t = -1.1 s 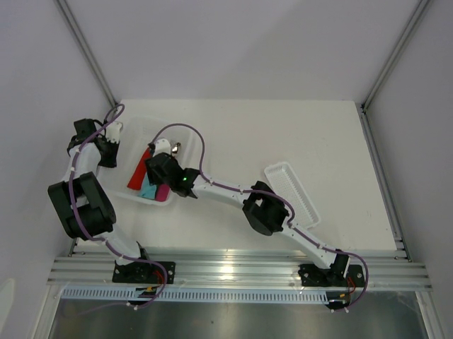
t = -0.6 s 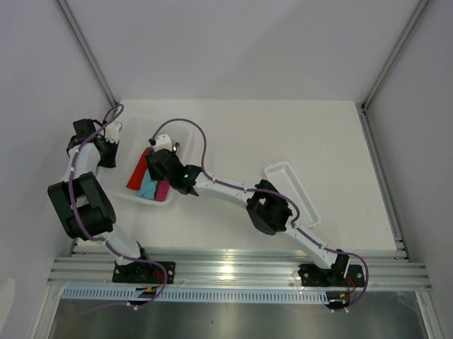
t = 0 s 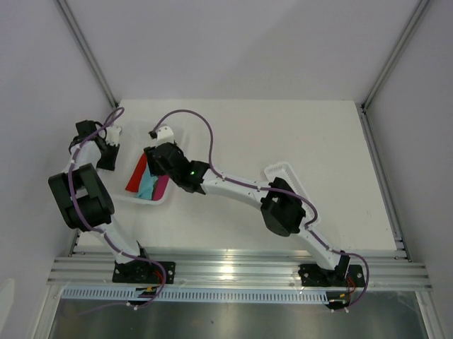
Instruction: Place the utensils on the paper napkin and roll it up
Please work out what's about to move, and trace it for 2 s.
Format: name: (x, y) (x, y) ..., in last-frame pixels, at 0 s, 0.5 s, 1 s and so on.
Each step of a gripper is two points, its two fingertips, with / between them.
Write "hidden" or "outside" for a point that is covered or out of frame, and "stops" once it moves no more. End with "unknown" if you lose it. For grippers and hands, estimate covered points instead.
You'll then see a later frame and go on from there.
robot's left gripper: (108, 168)/(113, 169) (101, 169)/(111, 172) (97, 161)/(110, 164) (90, 147)/(114, 153) (86, 146)/(112, 152)
robot's right gripper: (150, 163)/(162, 158) (151, 165)/(164, 160) (158, 163)/(176, 156) (196, 149)/(220, 146) (256, 150)/(281, 153)

